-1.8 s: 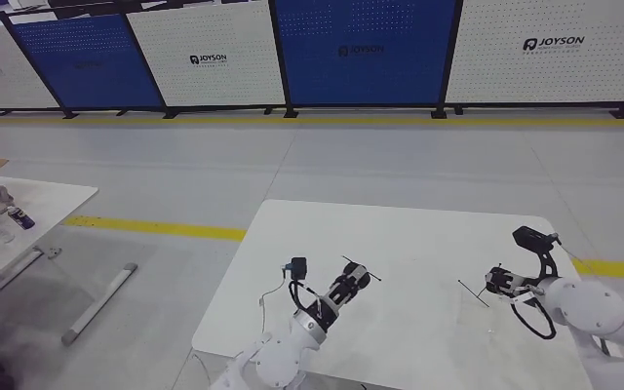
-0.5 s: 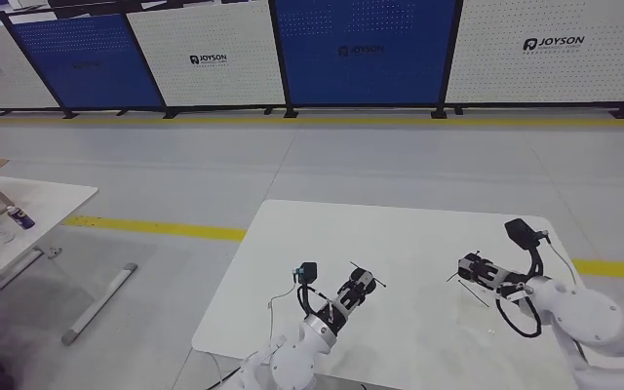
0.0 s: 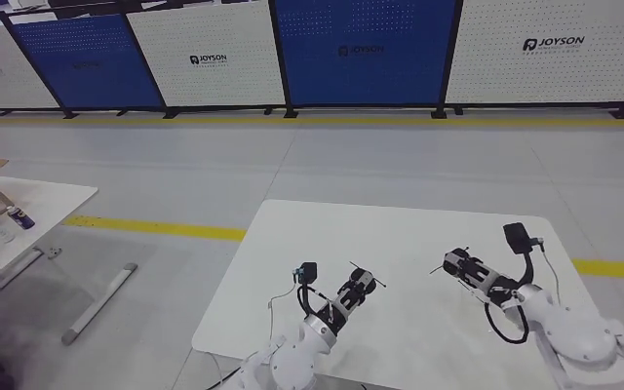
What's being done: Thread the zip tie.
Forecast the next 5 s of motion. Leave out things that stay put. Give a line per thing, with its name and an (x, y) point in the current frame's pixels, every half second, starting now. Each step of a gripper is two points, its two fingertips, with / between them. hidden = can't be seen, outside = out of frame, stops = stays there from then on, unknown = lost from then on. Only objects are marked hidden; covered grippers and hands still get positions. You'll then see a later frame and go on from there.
black zip tie: (449, 260) (438, 266) (435, 268) (432, 270) (429, 272) (427, 273) (419, 278) (429, 273) (445, 282) (435, 286) (419, 290)
robot's right gripper: (444, 255)/(445, 256) (433, 261)/(434, 261) (427, 266)/(428, 267) (428, 266)/(428, 267) (428, 266)/(428, 267) (428, 266)/(428, 267) (416, 272)/(416, 272) (425, 267)/(425, 268) (441, 275)/(441, 275) (438, 278)/(438, 278) (416, 285)/(416, 285)

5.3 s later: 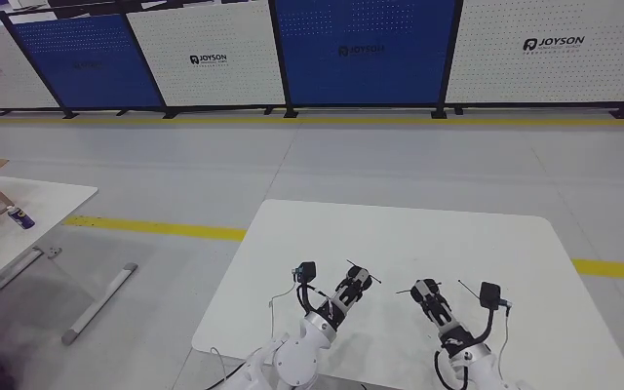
black zip tie: (418, 288) (412, 288) (406, 289) (410, 285) (409, 285) (408, 284) stops
robot's right gripper: (416, 281)/(416, 281) (412, 280)/(412, 281) (404, 281)/(404, 281) (409, 278)/(410, 278) (408, 278)/(409, 278) (407, 277)/(408, 278) stops

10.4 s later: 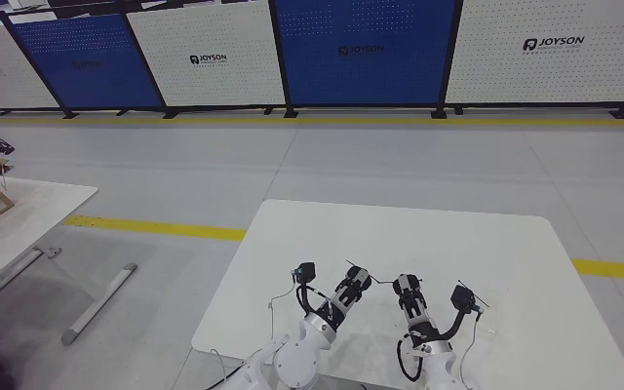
robot's left gripper: (367, 268)/(367, 268) (367, 268)/(367, 268) (367, 268)/(367, 268) (367, 268)/(367, 268) (367, 268)/(367, 268) (372, 270)/(372, 270) (373, 269)/(373, 269) (372, 271)/(372, 270) (372, 275)/(377, 271) (379, 277)/(379, 277) (381, 279)/(381, 278)

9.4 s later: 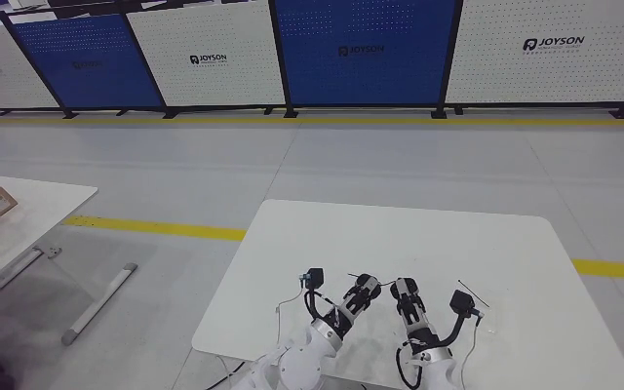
black zip tie: (367, 279) (363, 273) (353, 264) (343, 258) (344, 259) (346, 260) (351, 263) (358, 266) (364, 268) (368, 272) (370, 274)
black zip tie: (396, 282) (392, 275) (379, 263) (367, 254) (367, 255) (368, 256) (373, 261) (382, 264) (388, 267) (393, 272) (396, 274)
robot's left gripper: (377, 276)/(377, 276) (365, 266)/(365, 266) (366, 263)/(366, 263) (349, 251)/(349, 251) (352, 253)/(352, 253) (353, 254)/(353, 253) (356, 257)/(356, 256) (364, 259)/(364, 259) (371, 262)/(371, 262) (376, 267)/(376, 267) (378, 269)/(378, 269)
robot's right gripper: (398, 278)/(398, 278) (411, 274)/(420, 289) (412, 275)/(427, 295) (391, 281)/(422, 292) (380, 297)/(416, 288) (375, 299)/(417, 286) (380, 300)/(429, 280) (381, 292)/(428, 279) (375, 289)/(409, 277) (380, 282)/(401, 275) (379, 282)/(394, 276)

